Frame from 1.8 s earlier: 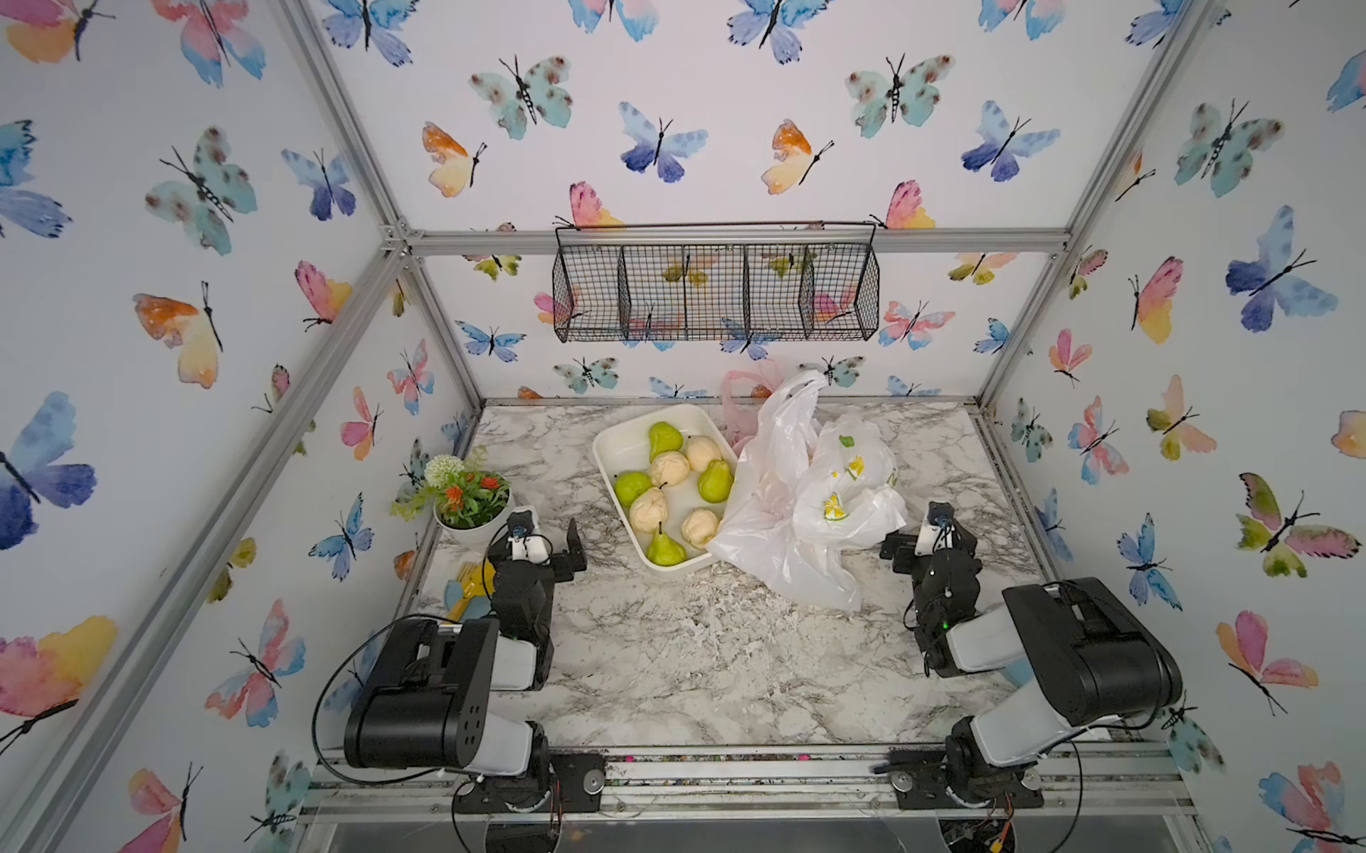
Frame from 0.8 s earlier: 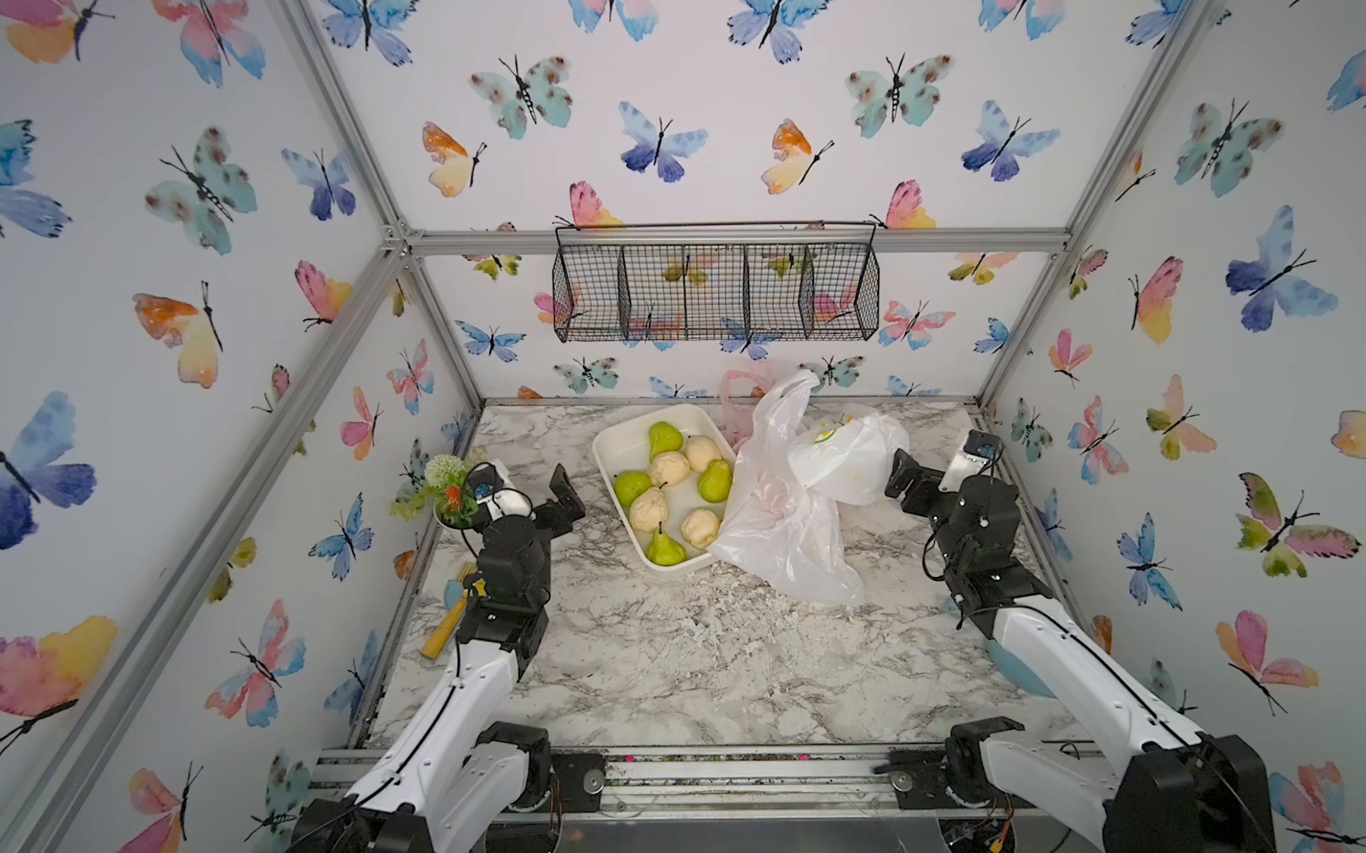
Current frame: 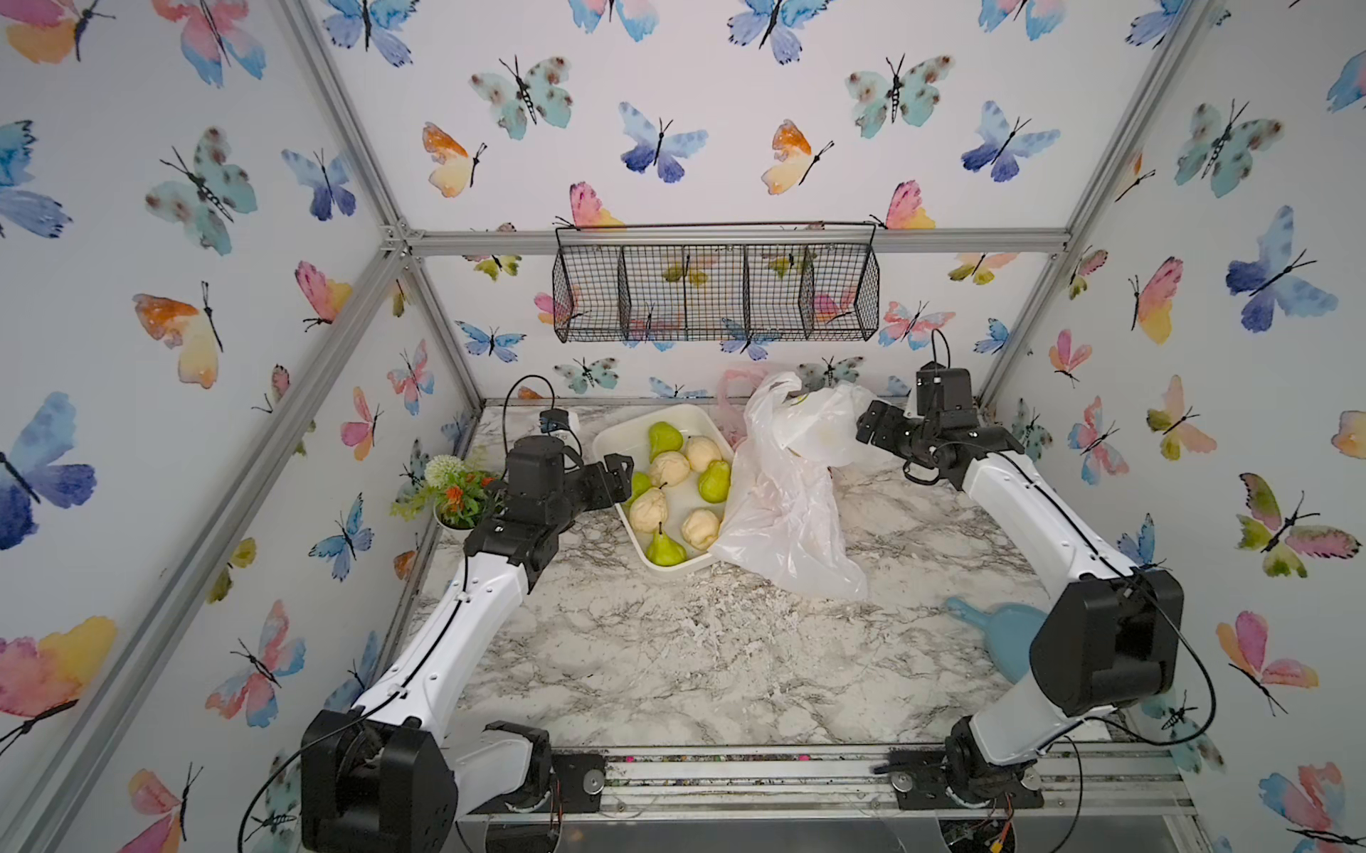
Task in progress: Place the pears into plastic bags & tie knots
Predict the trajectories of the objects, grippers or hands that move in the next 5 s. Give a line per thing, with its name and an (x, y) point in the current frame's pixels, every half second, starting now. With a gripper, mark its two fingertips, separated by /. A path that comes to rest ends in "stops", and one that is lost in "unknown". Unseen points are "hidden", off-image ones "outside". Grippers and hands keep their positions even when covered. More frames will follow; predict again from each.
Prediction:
white plastic bag with yellow logo: (783, 501) (788, 499) (787, 502) (788, 500) (788, 493) (762, 503) (660, 482) (560, 470) (561, 503) (582, 530) (588, 533)
white lemon-print plastic bag: (822, 420) (871, 448) (907, 468) (913, 473) (913, 473) (913, 473) (913, 473) (913, 473) (918, 469) (929, 460) (931, 462)
pink plastic bag: (777, 454) (777, 454) (777, 454) (779, 457) (788, 467) (796, 471) (796, 471) (798, 472) (807, 468) (820, 458) (823, 453)
robot's left gripper: (589, 470)/(634, 463) (721, 520)/(763, 533) (717, 531)/(754, 543) (682, 474)/(727, 483) (670, 407)/(732, 411) (705, 431)/(763, 435) (661, 429)/(663, 429) (511, 400)/(513, 400) (551, 462)/(554, 462) (587, 470)/(595, 472) (609, 468)/(614, 470)
robot's right gripper: (861, 422)/(906, 439) (816, 414)/(867, 422) (851, 453)/(891, 464) (799, 462)/(826, 469) (792, 445)/(794, 445) (771, 459)/(772, 460) (735, 461)/(745, 465) (722, 429)/(755, 434) (807, 441)/(841, 451) (685, 487)/(717, 467) (630, 514)/(656, 491)

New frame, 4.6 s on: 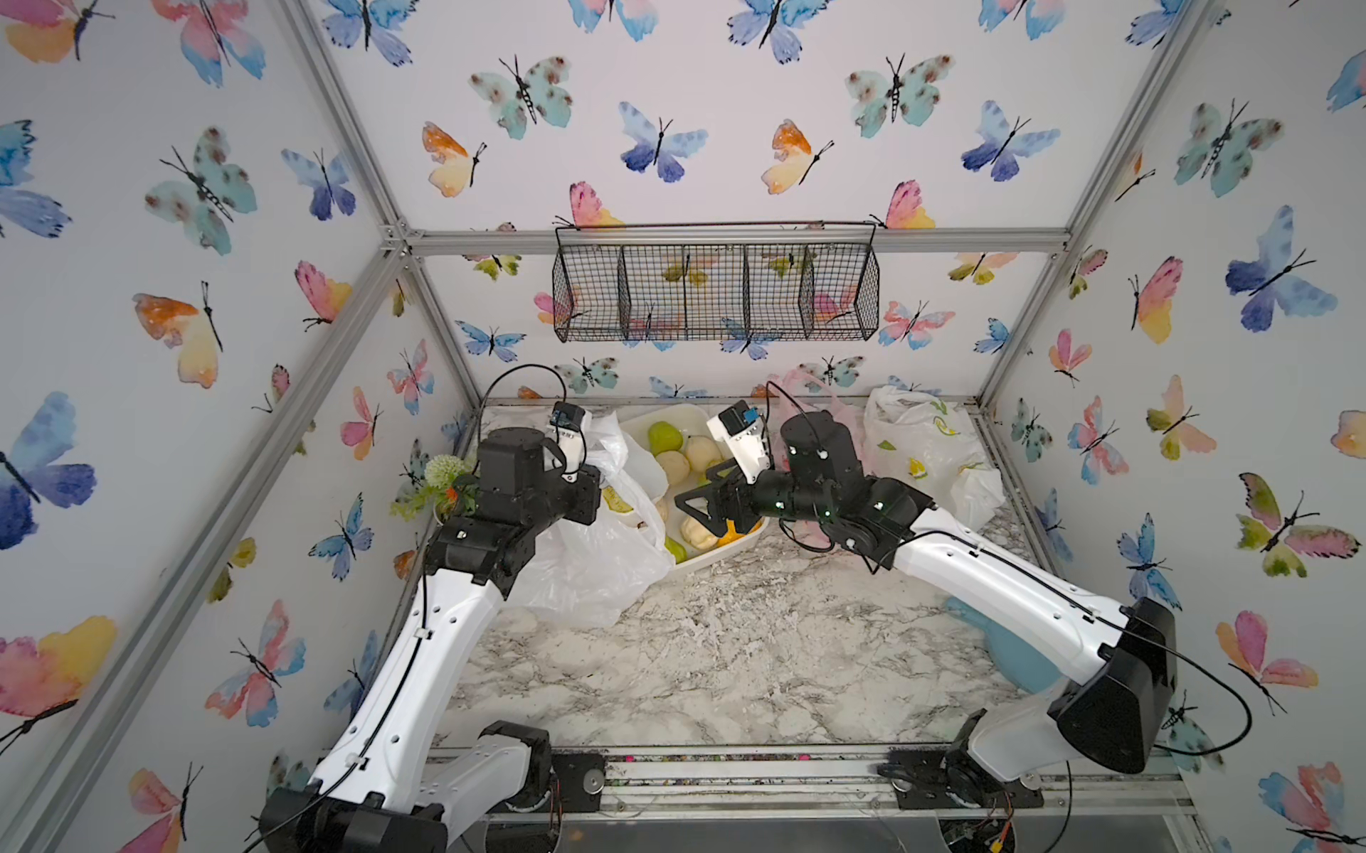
white plastic bag with yellow logo: (585, 533) (589, 533) (587, 537) (583, 540) (592, 556) (602, 573) (604, 579) (602, 578) (603, 574) (592, 551) (571, 517)
robot's left gripper: (593, 468)/(601, 470) (608, 469)/(616, 471) (580, 465)/(621, 473) (541, 446)/(594, 447) (530, 465)/(586, 458) (588, 482)/(631, 483) (597, 448)/(599, 448) (573, 434)/(618, 437) (599, 480)/(606, 481) (552, 391)/(555, 391) (533, 375)/(535, 375)
robot's right gripper: (677, 499)/(707, 474) (636, 504)/(648, 494) (656, 483)/(657, 483) (666, 495)/(667, 494) (668, 501)/(669, 501) (674, 518)/(675, 517) (710, 547)/(733, 535) (747, 512)/(775, 507) (733, 506)/(760, 502) (730, 501)/(760, 493) (685, 532)/(717, 516)

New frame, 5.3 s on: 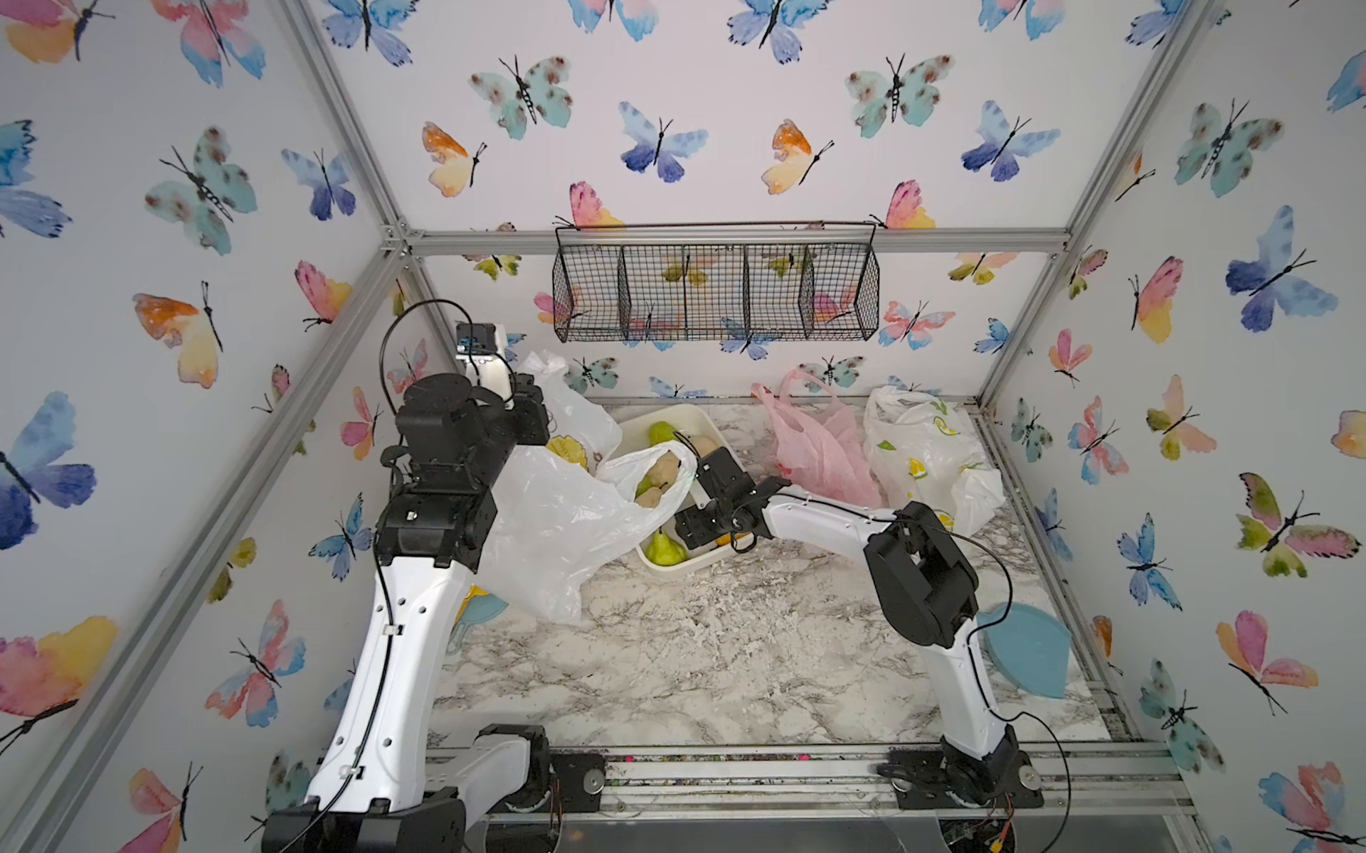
white plastic bag with yellow logo: (559, 497) (575, 498) (593, 506) (616, 533) (614, 529) (585, 517) (579, 531) (584, 536) (592, 548) (598, 554) (587, 549)
beige pear: (696, 529) (708, 476) (717, 433) hidden hidden hidden hidden hidden hidden hidden hidden
green pear: hidden hidden (711, 480) hidden (712, 480) (718, 480) (721, 482) (719, 469) (691, 435) (625, 512) hidden
green pear: (666, 550) (666, 550) (666, 550) hidden hidden (670, 550) (680, 550) (694, 550) stops
robot's left gripper: (528, 375)/(530, 375) (545, 401)/(548, 401) (580, 407)/(582, 407) (601, 422)/(603, 422) (568, 431)/(570, 431) (496, 391)/(498, 391) (530, 407)/(533, 407) (546, 414)/(548, 413) (577, 413)/(579, 413) (593, 426)/(595, 426) (550, 422)/(553, 422)
robot's right gripper: (680, 530)/(710, 515) (744, 492)/(775, 486) (654, 435)/(678, 426) (611, 514)/(640, 510) (661, 442)/(693, 432) (735, 476)/(759, 477) (699, 481)/(734, 482) (714, 479)/(744, 479) (652, 459)/(676, 448) (599, 531)/(630, 526) (706, 457)/(734, 454)

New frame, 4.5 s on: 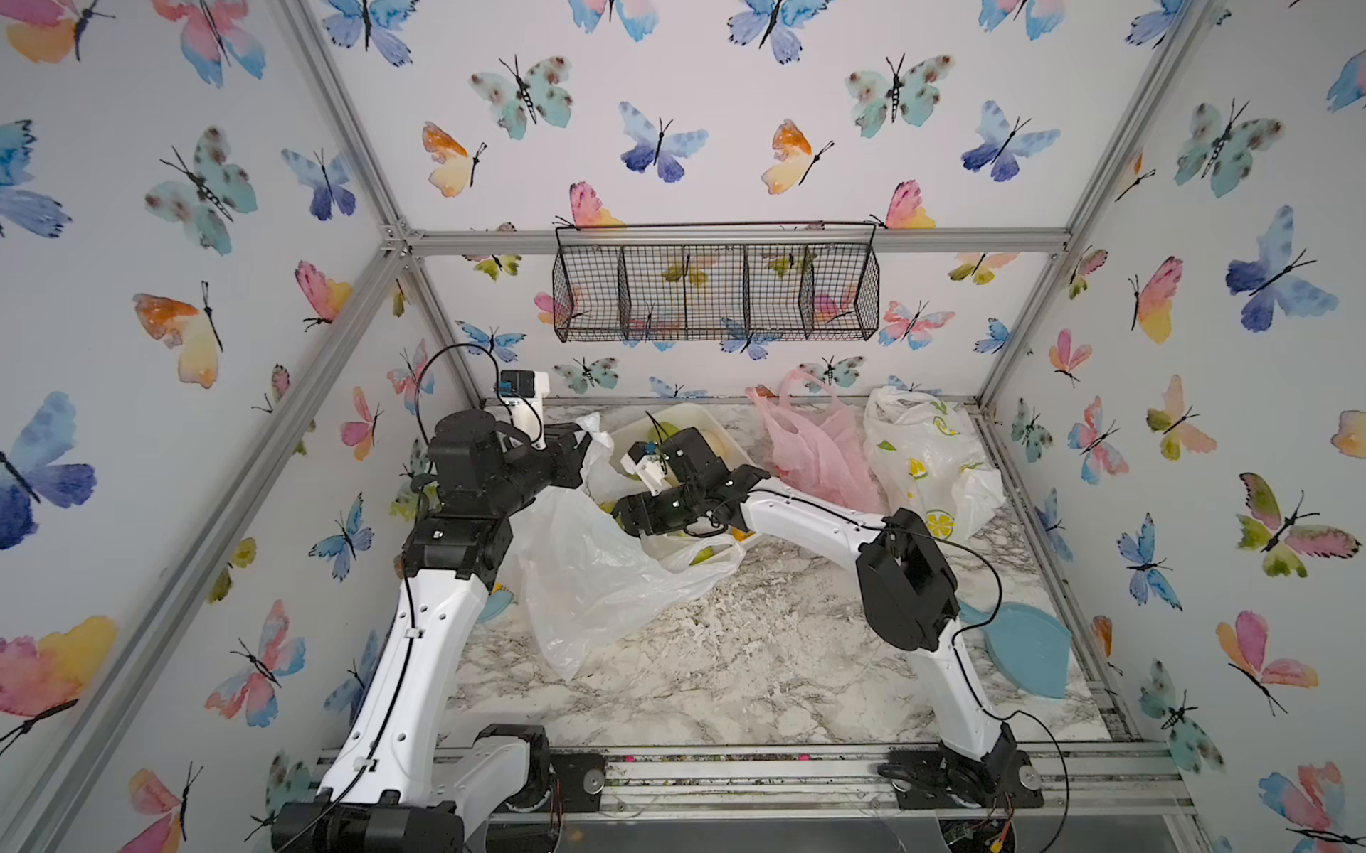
white plastic bag with yellow logo: (598, 554) (587, 549) (576, 544) (582, 547) (587, 550) (588, 551) (592, 555) (596, 557) (601, 557) (607, 555) (687, 539)
orange-yellow pear: (749, 522) (750, 521) (751, 520) (737, 494) (716, 474) (671, 477) (646, 485) (627, 533) (624, 599) (627, 612) (706, 621)
robot's left gripper: (593, 426)/(595, 426) (550, 422)/(553, 422) (523, 415)/(525, 415) (541, 416)/(543, 415) (566, 420)/(568, 420) (574, 422)/(576, 422) (578, 422)/(579, 422) (580, 420)/(582, 419) (580, 419)/(582, 418) (580, 420)/(582, 420) (628, 436)/(630, 437)
robot's right gripper: (599, 531)/(630, 526) (706, 457)/(734, 454) (731, 511)/(766, 505) (733, 515)/(763, 510) (672, 442)/(700, 441) (688, 428)/(721, 429) (602, 464)/(634, 461) (581, 522)/(622, 517) (691, 500)/(737, 494) (707, 541)/(717, 539) (770, 417)/(772, 416)

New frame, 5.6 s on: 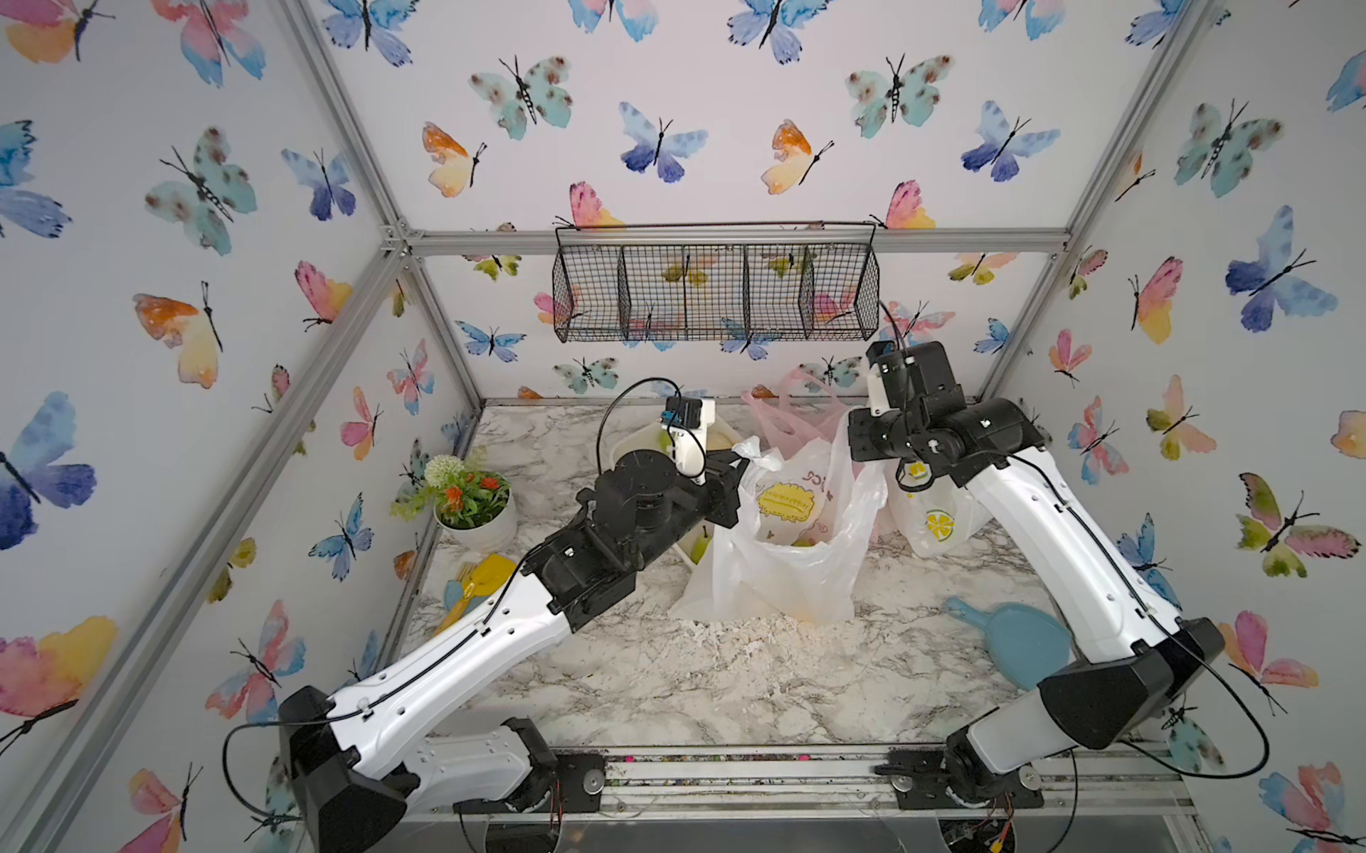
beige pear: hidden (796, 603) (796, 603) (796, 603) (798, 603) (800, 603) (800, 603) (798, 601) (788, 597) (774, 597) (760, 597)
robot's left gripper: (743, 451)/(745, 451) (732, 424)/(734, 425) (731, 423)/(732, 423) (727, 424)/(731, 425) (696, 442)/(727, 461) (725, 436)/(745, 463) (756, 445)/(763, 460) (746, 440)/(747, 441) (728, 431)/(729, 431) stops
robot's right gripper: (847, 432)/(868, 430) (810, 401)/(849, 383) (737, 450)/(767, 422) (733, 417)/(746, 404) (742, 412)/(744, 410) (744, 411)/(745, 410) (750, 407)/(751, 406) (789, 396)/(814, 376) (893, 430)/(944, 430) (836, 434)/(865, 437) (825, 436)/(829, 436)

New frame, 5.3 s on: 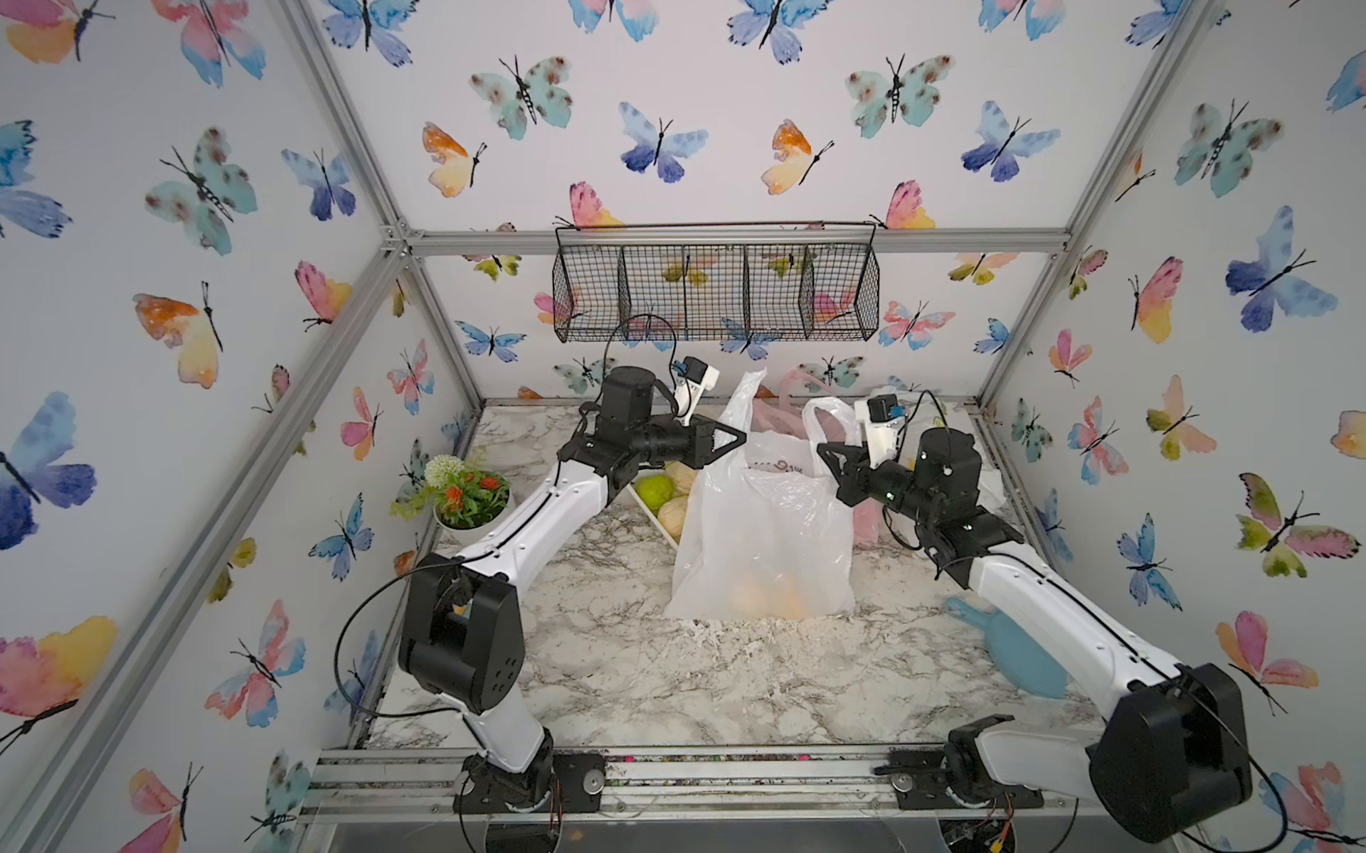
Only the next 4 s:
robot's left gripper: (743, 436)/(744, 436) (754, 451)/(758, 454) (756, 447)/(763, 458) (754, 451)/(754, 452) (752, 449)/(753, 450) (747, 454)/(753, 465) (753, 434)/(759, 445) stops
robot's right gripper: (817, 448)/(819, 448) (772, 455)/(773, 454) (763, 464)/(764, 463) (758, 474)/(781, 452) (771, 456)/(781, 447) (763, 456)/(764, 455) (751, 460)/(752, 459) (746, 468)/(760, 452) (766, 381)/(792, 379)

